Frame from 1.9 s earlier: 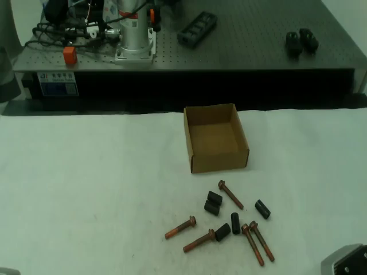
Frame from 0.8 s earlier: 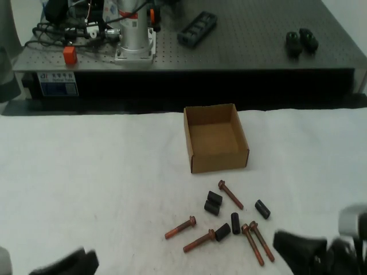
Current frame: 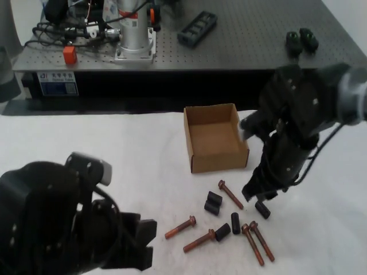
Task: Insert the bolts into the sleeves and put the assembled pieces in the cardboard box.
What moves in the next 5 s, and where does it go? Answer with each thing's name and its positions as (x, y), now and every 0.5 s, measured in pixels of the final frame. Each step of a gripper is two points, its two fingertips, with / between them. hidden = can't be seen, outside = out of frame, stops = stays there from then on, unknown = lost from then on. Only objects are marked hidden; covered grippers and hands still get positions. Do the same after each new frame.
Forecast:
copper bolt: (181, 227) (181, 227) (181, 227) (181, 227) (180, 226) (191, 193) (214, 158) (225, 152) (228, 159) (252, 112) (223, 113)
black sleeve: (263, 209) (263, 209) (272, 187) (306, 198) (312, 201) (296, 220) (251, 224) (228, 205) (228, 184) (252, 109) (221, 109)
left gripper: (154, 226)/(137, 218) (158, 224)/(141, 216) (175, 219)/(162, 204) (186, 227)/(174, 217) (183, 229)/(176, 220) (195, 193)/(189, 186) (220, 155)/(216, 148) (233, 150)/(231, 141) (237, 154)/(235, 144) (235, 172)/(232, 164) (205, 216)/(193, 202)
right gripper: (259, 199)/(272, 195) (258, 216)/(271, 209) (268, 191)/(276, 188) (299, 209)/(307, 202) (305, 212)/(313, 206) (290, 232)/(296, 224) (245, 236)/(249, 227) (222, 217)/(225, 207) (223, 193)/(226, 183) (244, 114)/(249, 107) (214, 111)/(223, 108)

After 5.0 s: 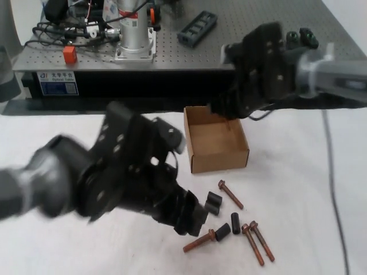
copper bolt: (223, 113) (221, 137) stops
copper bolt: (200, 241) (200, 241) (195, 237) (186, 219) (164, 163) (163, 171) (183, 147) (201, 135) (210, 137) stops
black sleeve: (221, 109) (219, 134) stops
black sleeve: (235, 223) (235, 223) (235, 223) (235, 223) (235, 223) (236, 220) (239, 204) (230, 190) (212, 181) (212, 176) (211, 170)
black sleeve: (222, 232) (222, 232) (222, 232) (222, 232) (219, 229) (201, 216) (185, 204) (175, 197) stops
left gripper: (205, 216)/(193, 202) (207, 245)/(197, 238) (202, 240)/(194, 233) (193, 219)/(187, 213) (170, 158)/(165, 150) (170, 164)/(166, 157) (190, 140)/(187, 132) (208, 126)/(206, 118) (216, 127)/(215, 118) stops
right gripper: (214, 111)/(223, 108) (214, 130)/(225, 127) (241, 154)/(255, 149) (257, 183)/(273, 176) (235, 224)/(250, 219) (229, 228)/(243, 223) (234, 214)/(242, 207) (225, 202)/(229, 194) (207, 195)/(210, 185) (206, 190)/(209, 180) (205, 184)/(208, 174)

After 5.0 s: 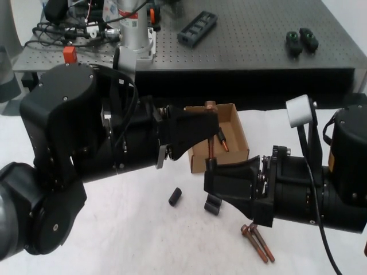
copper bolt: (211, 136) (236, 104) (231, 100) hidden hidden hidden (210, 158) (210, 158) (210, 158) hidden hidden
copper bolt: hidden (231, 194) (231, 194) (231, 194) (231, 194) (231, 194) (231, 194) (231, 192) (238, 138) (242, 105) (239, 114)
black sleeve: (211, 170) (236, 112) (229, 95) hidden hidden hidden hidden hidden hidden hidden hidden
black sleeve: (175, 197) (175, 197) (175, 197) (175, 197) (175, 197) (174, 197) (158, 171) (151, 162) (183, 167) (220, 171) (231, 168)
left gripper: (218, 126)/(216, 117) (218, 141)/(215, 131) (197, 169)/(190, 161) (186, 182)/(177, 179) (183, 190)/(173, 188) (179, 198)/(169, 197) (162, 174)/(153, 173) (157, 163)/(147, 163) (190, 164)/(185, 159) (229, 166)/(227, 156) (240, 163)/(238, 153)
right gripper: (205, 184)/(208, 174) (228, 119)/(233, 110) (224, 99)/(231, 95) (224, 108)/(234, 105) (237, 113)/(250, 109) (250, 118)/(266, 113) (233, 175)/(248, 167) (226, 189)/(237, 183) (232, 133)/(238, 125) (237, 97)/(242, 86) (235, 103)/(240, 92)

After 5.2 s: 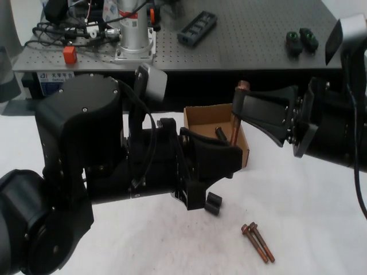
copper bolt: (237, 117) (225, 140) (211, 92) (210, 98) (212, 118) (213, 139) (213, 139) (213, 139) hidden (213, 139) (213, 139)
copper bolt: (262, 242) (262, 242) (262, 242) (262, 242) (262, 242) (262, 242) (265, 241) (270, 238) (304, 247) (313, 256) (313, 256)
black sleeve: (231, 166) (223, 154) (211, 89) (210, 93) (211, 114) (212, 135) (211, 135) (211, 135) hidden hidden hidden
black sleeve: (214, 199) (214, 199) (214, 199) (214, 199) (214, 199) (214, 199) (214, 199) (214, 199) (214, 199) (214, 199) (212, 189)
left gripper: (241, 162)/(239, 151) (234, 151)/(231, 140) (217, 90)/(209, 85) (215, 91)/(205, 88) (217, 108)/(204, 105) (218, 124)/(204, 123) (202, 123)/(190, 119) (205, 187)/(189, 180) (223, 195)/(204, 188) (224, 205)/(201, 195) (218, 193)/(204, 186)
right gripper: (233, 107)/(238, 96) (228, 127)/(232, 114) (275, 150)/(279, 141) (277, 178)/(284, 171) (268, 207)/(278, 202) (259, 236)/(273, 234) (259, 239)/(270, 236) (264, 238)/(274, 234) (298, 243)/(306, 238) (306, 252)/(315, 247) (306, 252)/(315, 247)

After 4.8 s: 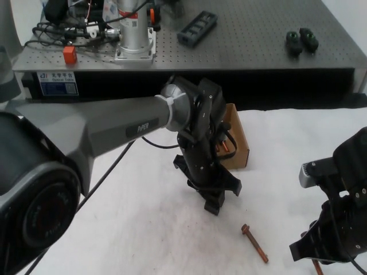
copper bolt: (313, 256) (314, 256) (317, 254) (317, 257) (319, 260) (319, 262) (290, 215) (260, 170) (243, 153) (242, 165) (242, 173)
black sleeve: (214, 199) (208, 174) hidden hidden hidden hidden (191, 233) (216, 224) (237, 216) (240, 214) (242, 220)
left gripper: (221, 203)/(206, 197) (213, 178)/(201, 171) outside outside outside outside (195, 235)/(186, 233) (222, 237)/(217, 230) (245, 237)/(242, 225) (249, 236)/(246, 225) (249, 242)/(247, 230)
right gripper: (306, 252)/(315, 247) (307, 252)/(315, 247) (309, 248)/(318, 242) (308, 250)/(317, 243) (308, 252)/(317, 245) (309, 253)/(318, 246) (281, 206)/(286, 197) (251, 159)/(255, 149) (234, 141)/(237, 130) (233, 155)/(236, 144) (232, 161)/(235, 150)

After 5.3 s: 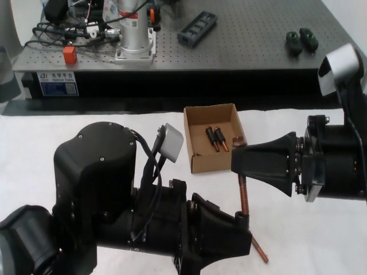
copper bolt: (242, 177) (241, 183) (242, 170) (226, 144) (210, 119) (207, 137) (204, 146) (202, 147) hidden hidden hidden
copper bolt: (255, 243) (255, 243) (255, 243) (255, 243) (255, 243) (255, 243) (255, 243) (267, 240) (285, 221) (282, 188) (279, 154)
black sleeve: (243, 223) (245, 223) (243, 209) (226, 165) (209, 122) (207, 136) (204, 146) (202, 147) hidden hidden hidden
black sleeve: (212, 208) (212, 208) hidden hidden (212, 208) (212, 208) (212, 208) (212, 208) (211, 202) (211, 189) (210, 175)
left gripper: (250, 245)/(248, 234) (251, 243)/(249, 232) (251, 229)/(248, 218) (233, 176)/(227, 170) (215, 124)/(206, 122) (213, 136)/(202, 134) (210, 136)/(199, 132) (208, 156)/(203, 147) (210, 203)/(213, 190) (209, 191)/(213, 180) (208, 178)/(213, 170)
right gripper: (232, 164)/(235, 153) (232, 171)/(235, 159) (233, 160)/(236, 148) (268, 158)/(271, 147) (304, 155)/(307, 145) (295, 194)/(302, 189) (266, 226)/(280, 225) (261, 239)/(272, 234) (278, 217)/(286, 212) (275, 182)/(281, 176) (271, 147)/(276, 139)

